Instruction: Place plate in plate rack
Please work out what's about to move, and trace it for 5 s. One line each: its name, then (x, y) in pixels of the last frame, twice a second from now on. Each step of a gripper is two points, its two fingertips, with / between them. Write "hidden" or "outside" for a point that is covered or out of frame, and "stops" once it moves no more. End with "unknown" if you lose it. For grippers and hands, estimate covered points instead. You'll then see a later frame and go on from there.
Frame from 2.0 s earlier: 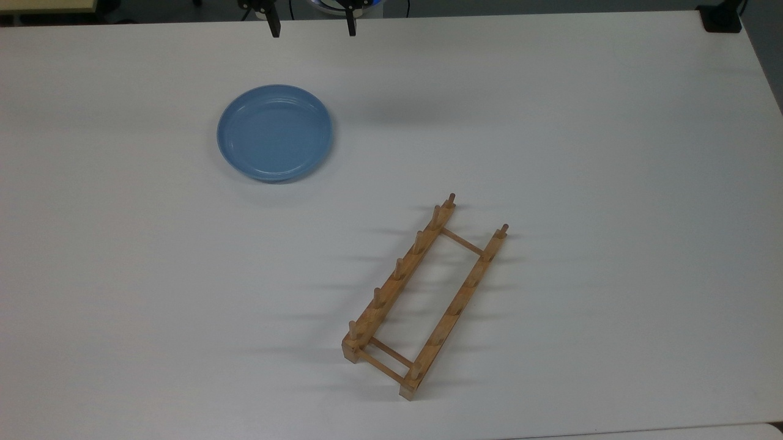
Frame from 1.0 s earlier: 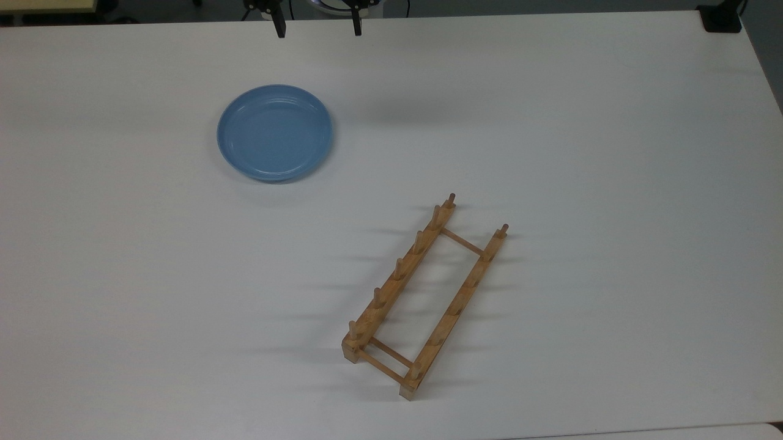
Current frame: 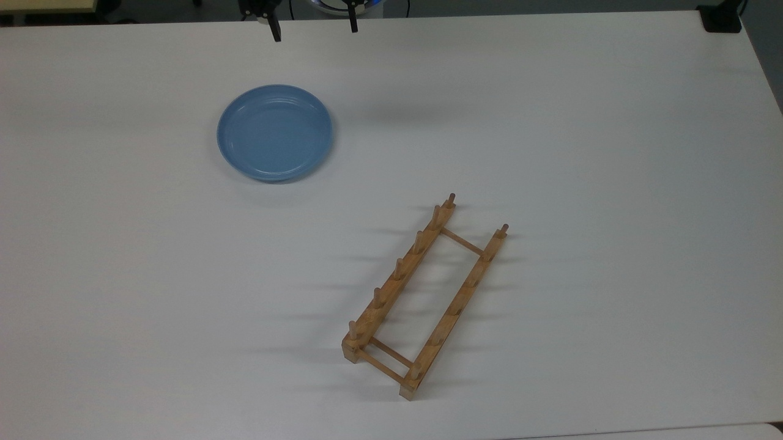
blue plate: (275, 133) (275, 133) (275, 133) (275, 133) (275, 133) (273, 147) (266, 155) (257, 162) (260, 181) (288, 206) (337, 204)
gripper: (281, 37)/(351, 30) (253, 47)/(318, 34) (209, 97)/(269, 89) (182, 138)/(237, 132) (197, 160)/(242, 153) (215, 161)/(226, 160) (212, 157)/(219, 157) (189, 145)/(193, 145) (179, 156)/(184, 157) (221, 172)/(226, 173) (308, 170)/(311, 171)

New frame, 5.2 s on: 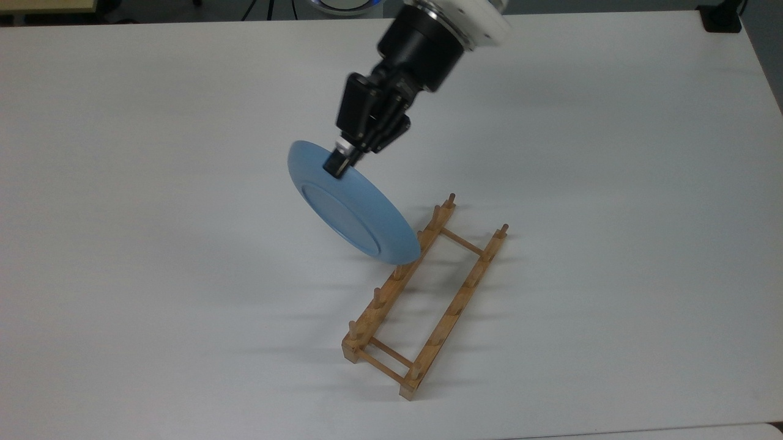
blue plate: (355, 203) (372, 228) (417, 258) (441, 261) (449, 257) (442, 257) (433, 257) (426, 253) (406, 248) (392, 249) (392, 254)
wooden plate rack: (426, 297) (426, 297) (426, 297) (426, 297) (425, 295) (416, 289) (406, 286) stops
gripper: (330, 174)/(332, 175) (361, 198)/(362, 199) (404, 218)/(405, 220) (417, 235)/(418, 237) (436, 216)/(438, 218) (432, 224)/(433, 226) (419, 229)/(421, 230) (420, 216)/(421, 218) (389, 218)/(391, 219) (382, 221)/(384, 222) (384, 230)/(385, 231)

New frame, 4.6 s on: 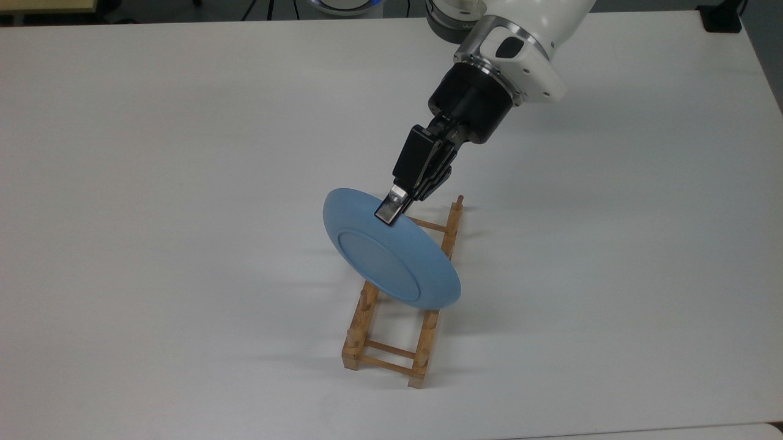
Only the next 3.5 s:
blue plate: (391, 249) (393, 256) (411, 284) (409, 290) stops
gripper: (383, 222)/(384, 223) (385, 234)/(386, 235) (390, 234)/(400, 241) (398, 212)/(428, 234) (408, 149)/(475, 175) (374, 56)/(445, 81) (360, 10)/(423, 36) (292, 3)/(358, 17)

